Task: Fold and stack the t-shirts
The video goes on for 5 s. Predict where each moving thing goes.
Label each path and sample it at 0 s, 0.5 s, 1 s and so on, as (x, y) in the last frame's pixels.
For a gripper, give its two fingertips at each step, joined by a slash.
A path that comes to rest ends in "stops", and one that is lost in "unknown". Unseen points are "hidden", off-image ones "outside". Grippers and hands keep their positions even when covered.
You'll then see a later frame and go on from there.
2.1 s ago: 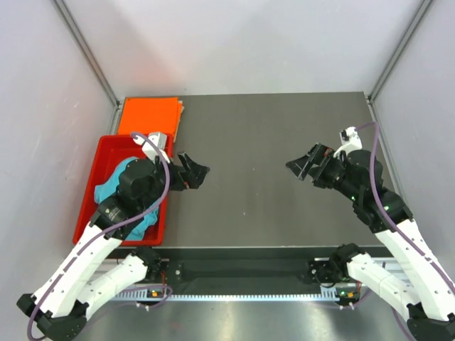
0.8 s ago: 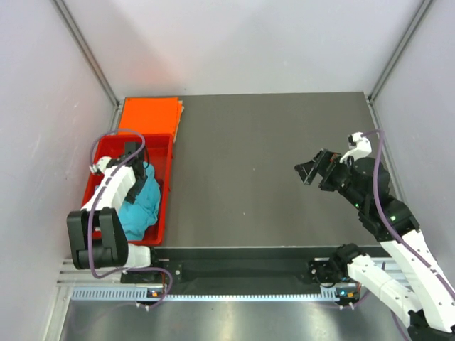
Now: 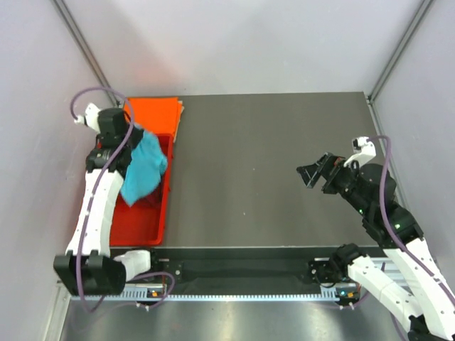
turquoise t-shirt: (140, 165) (243, 123) (245, 191) (245, 194) (259, 185) (285, 168) (287, 168) (287, 168) (287, 167) (287, 162) (287, 157)
robot's left gripper: (139, 130)/(139, 130) (227, 117)/(227, 117) (212, 189)/(228, 185) (202, 213)/(216, 208) (204, 196)/(219, 191) (207, 179)/(222, 174) (214, 174)/(229, 169) (215, 180)/(228, 175) (214, 178)/(227, 174) (214, 169)/(228, 165) (228, 172)/(240, 168)
robot's right gripper: (298, 167)/(321, 170) (311, 162)/(334, 167) (297, 178)/(316, 185) (281, 197)/(294, 202) (290, 186)/(290, 186) (320, 126)/(323, 127) (322, 162)/(330, 169) (309, 217)/(315, 225) (303, 223)/(304, 223) (347, 153)/(347, 153) (375, 153)/(375, 153)

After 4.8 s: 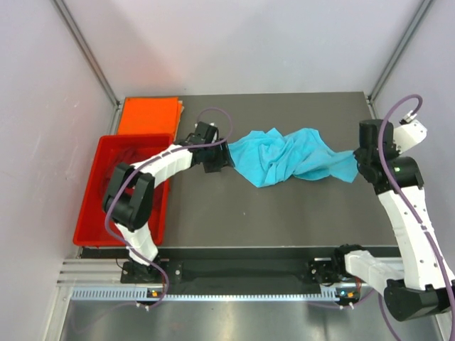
turquoise t-shirt: (287, 157) (287, 158) (287, 159) (288, 158) (290, 150) (293, 142) (292, 151) (285, 178) stops
robot's left gripper: (221, 170)/(234, 165) (229, 174)/(242, 169) (221, 165)/(235, 160) (210, 157)/(223, 152) (219, 150)/(220, 149) (208, 98)/(208, 98) (178, 83)/(178, 83) (211, 131)/(211, 131) (211, 157)/(220, 154) (242, 201)/(248, 196) (250, 213)/(256, 209)
robot's right gripper: (371, 153)/(371, 153) (372, 161)/(372, 161) (366, 168)/(366, 168) (361, 169)/(361, 169) (355, 171)/(355, 171) (412, 125)/(412, 125) outside (385, 151)/(385, 151) (376, 157)/(377, 157) (373, 160)/(373, 160) (371, 160)/(372, 160)

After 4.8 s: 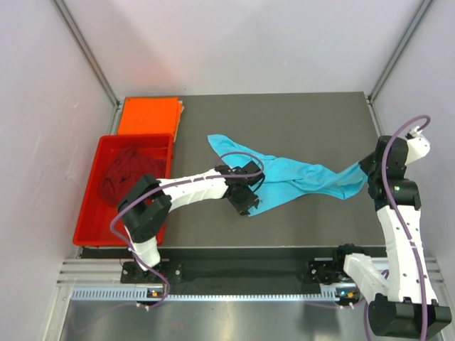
turquoise t-shirt: (283, 178) (283, 178) (281, 171) (277, 154) (277, 167) (275, 158) (294, 114) (323, 140) (309, 183) (284, 182) (275, 170)
robot's left gripper: (249, 212)/(254, 208) (248, 217)/(253, 212) (249, 213)/(249, 213) (218, 119)/(218, 119) (133, 109)/(133, 109) (185, 82)/(185, 82) (188, 69)/(188, 69) (154, 76)/(154, 76) (174, 92)/(174, 92) (192, 125)/(192, 125) (192, 112)/(192, 112)
robot's right gripper: (372, 160)/(372, 160) (371, 160)/(372, 160) (372, 160)/(372, 160) (391, 123)/(391, 123) (435, 139)/(435, 140) (385, 89)/(385, 89) (399, 46)/(399, 46) outside outside (345, 109)/(345, 109) (316, 97)/(316, 97)

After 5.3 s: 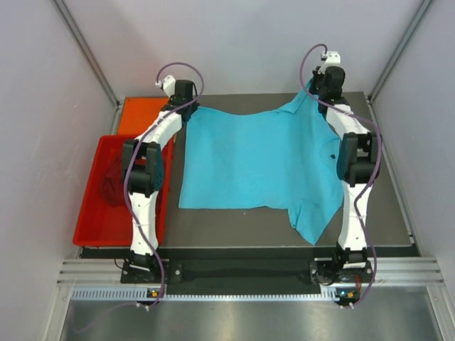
turquoise t-shirt: (269, 162) (269, 162) (269, 166) (270, 172) (270, 174) stops
robot's left gripper: (190, 106)/(190, 106) (188, 110)/(188, 110) (187, 120)/(187, 120) (182, 131)/(182, 131) (183, 148)/(183, 148) (184, 156)/(184, 156) (184, 158)/(184, 158) (186, 164)/(186, 164) (186, 164)/(191, 162) (199, 141)/(205, 138) (202, 140)/(207, 137)
robot's right gripper: (312, 81)/(312, 81) (320, 97)/(320, 97) (338, 109)/(338, 109) (335, 133)/(335, 133) (335, 153)/(335, 153) (336, 162)/(336, 162) (338, 160)/(339, 160) (343, 165)/(343, 165) (340, 165)/(346, 168) (330, 138)/(338, 141) (329, 135)/(331, 135)

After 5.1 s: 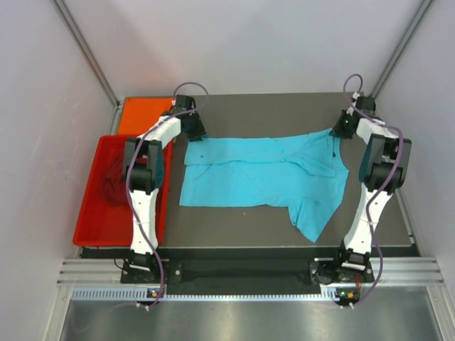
robot's left gripper: (201, 139)/(206, 137) (194, 134)/(198, 131) (196, 130)/(202, 127) (202, 139)/(208, 136) (204, 154)/(209, 151) (202, 154)/(208, 152) (201, 156)/(207, 154) (199, 156)/(205, 154) (198, 156)/(203, 154) (197, 157)/(203, 155) (204, 145)/(210, 143)
robot's right gripper: (331, 134)/(331, 134) (335, 129)/(335, 129) (342, 121)/(347, 127) (331, 139)/(336, 145) (312, 157)/(315, 161) (311, 161)/(313, 164) (313, 161)/(313, 162) (316, 162)/(316, 162) (318, 171)/(318, 171) (316, 160)/(323, 166) (327, 135)/(333, 139)

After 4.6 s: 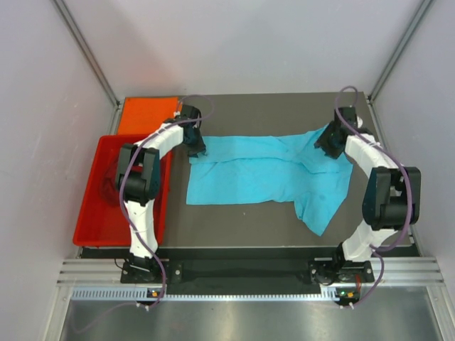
robot's left gripper: (198, 156)/(203, 154) (205, 146)/(211, 143) (205, 145)/(211, 143) (205, 145)/(210, 142) (203, 142)/(209, 140) (233, 142)/(241, 139) (288, 169)/(294, 166) (303, 165)/(309, 163) (304, 166)/(310, 163) (311, 160)/(311, 160) (307, 164)/(307, 164)
robot's right gripper: (318, 148)/(326, 154) (328, 135)/(334, 138) (331, 135)/(335, 137) (329, 136)/(332, 137) (339, 136)/(340, 137) (348, 139)/(352, 143) (341, 166)/(345, 170) (338, 165)/(342, 169) (338, 168)/(340, 170) (339, 168)/(339, 168) (342, 171)/(342, 171)

